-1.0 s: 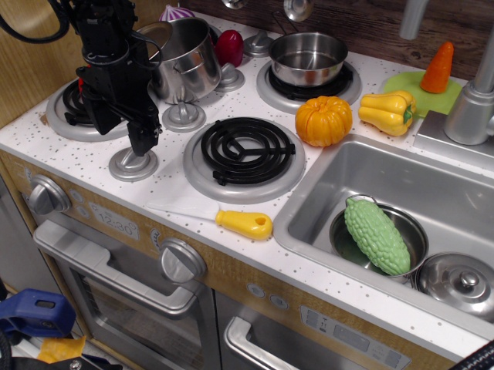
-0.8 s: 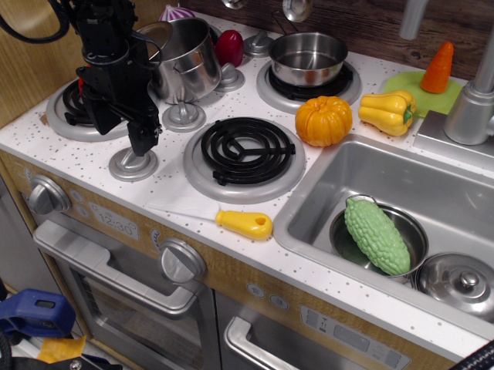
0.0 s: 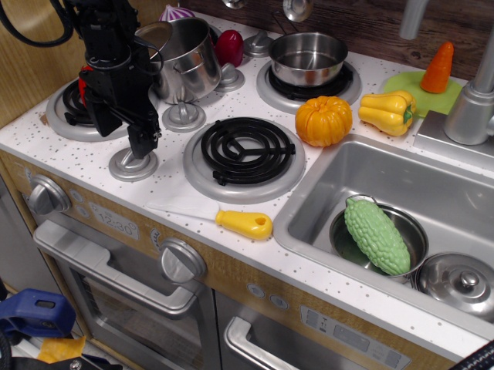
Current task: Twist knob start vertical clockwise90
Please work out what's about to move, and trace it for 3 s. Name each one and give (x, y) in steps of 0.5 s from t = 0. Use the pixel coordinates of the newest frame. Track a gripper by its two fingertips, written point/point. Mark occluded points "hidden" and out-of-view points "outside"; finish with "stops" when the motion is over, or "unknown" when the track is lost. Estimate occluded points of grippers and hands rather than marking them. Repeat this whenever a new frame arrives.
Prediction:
black robot gripper: (104, 136)/(140, 157) (112, 145)/(143, 165) (118, 155)/(141, 170) (126, 156)/(135, 163) (126, 156)/(135, 163) (132, 156)/(136, 163) (138, 158)/(130, 164)

